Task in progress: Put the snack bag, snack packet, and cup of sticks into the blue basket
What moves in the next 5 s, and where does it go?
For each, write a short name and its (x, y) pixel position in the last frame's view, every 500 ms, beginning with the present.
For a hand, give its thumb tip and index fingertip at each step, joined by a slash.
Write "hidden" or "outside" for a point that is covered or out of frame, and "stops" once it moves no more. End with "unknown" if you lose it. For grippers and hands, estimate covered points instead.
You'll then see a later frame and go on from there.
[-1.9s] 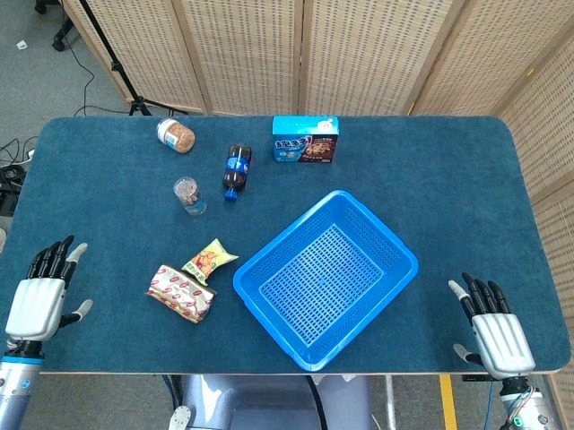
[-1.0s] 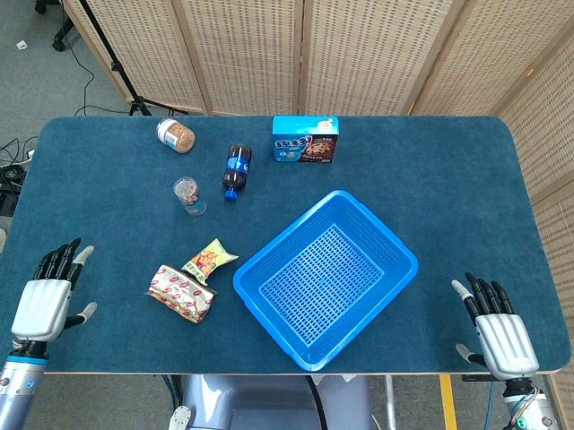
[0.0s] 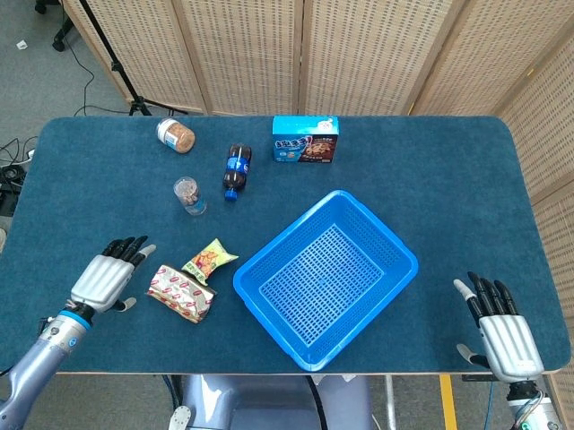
silver and red snack bag: (181, 294) (181, 294) (181, 294) (182, 294) (178, 296) (167, 279) (195, 263) (263, 267) (293, 272) (313, 275) (317, 276)
left robot hand: (135, 300)/(154, 246) (151, 313)/(177, 265) (162, 317)/(190, 274) (170, 317)/(196, 277) (173, 313)/(195, 279) (165, 294)/(182, 260) (192, 279)/(212, 244) (256, 281)/(279, 242) (274, 294)/(304, 240) (220, 275)/(250, 216) (180, 276)/(208, 223)
right robot hand: (458, 346)/(455, 280) (462, 345)/(461, 279) (463, 344)/(463, 279) (465, 343)/(465, 278) (465, 343)/(466, 278) (466, 343)/(467, 278) (465, 344)/(467, 278) (472, 343)/(478, 276) (481, 342)/(491, 274) (479, 341)/(488, 274) (474, 343)/(480, 276)

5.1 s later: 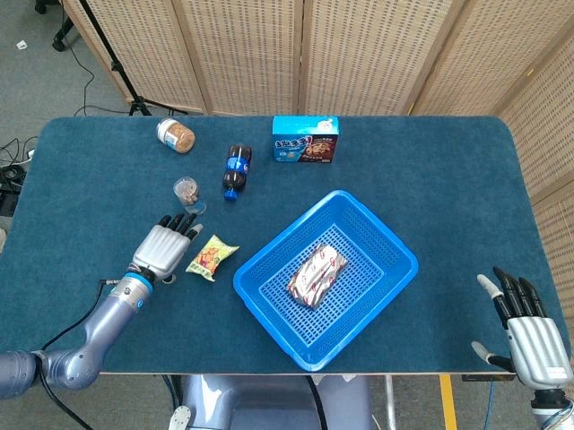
yellow snack packet: (211, 257) (211, 257) (211, 257) (204, 249) (219, 232) (266, 260) (283, 280) stops
left robot hand: (174, 278)/(201, 226) (195, 283)/(224, 235) (200, 282)/(227, 235) (196, 270)/(216, 234) (208, 254)/(227, 214) (252, 279)/(275, 240) (263, 298)/(291, 251) (222, 269)/(241, 216) (174, 233)/(185, 179) (167, 218)/(182, 165) (178, 213)/(194, 164)

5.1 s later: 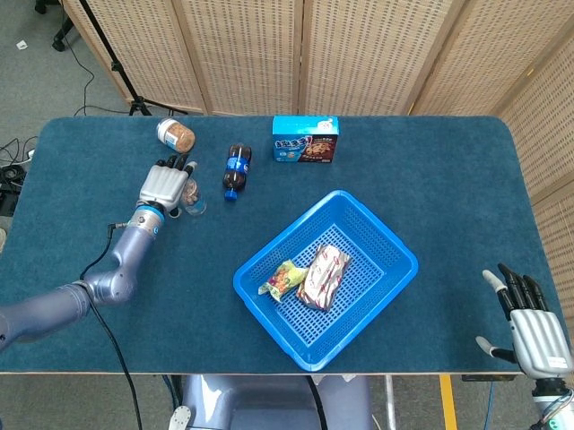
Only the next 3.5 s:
silver and red snack bag: (324, 277) (324, 277) (324, 277) (324, 277) (324, 277) (330, 277) (336, 275) (337, 274)
clear cup of sticks: (189, 195) (189, 195) (191, 186) (248, 207) (306, 250) (295, 281) (298, 302) (300, 307)
left robot hand: (179, 212)/(196, 164) (182, 211)/(194, 172) (183, 203)/(194, 163) (239, 223)/(254, 188) (291, 266)/(313, 230) (280, 285)/(310, 237) (243, 271)/(266, 214) (148, 269)/(156, 209)
right robot hand: (477, 338)/(484, 271) (475, 339)/(480, 272) (471, 342)/(476, 275) (470, 343)/(474, 276) (474, 342)/(481, 275) (474, 342)/(481, 275) (474, 342)/(479, 275) (472, 341)/(474, 275)

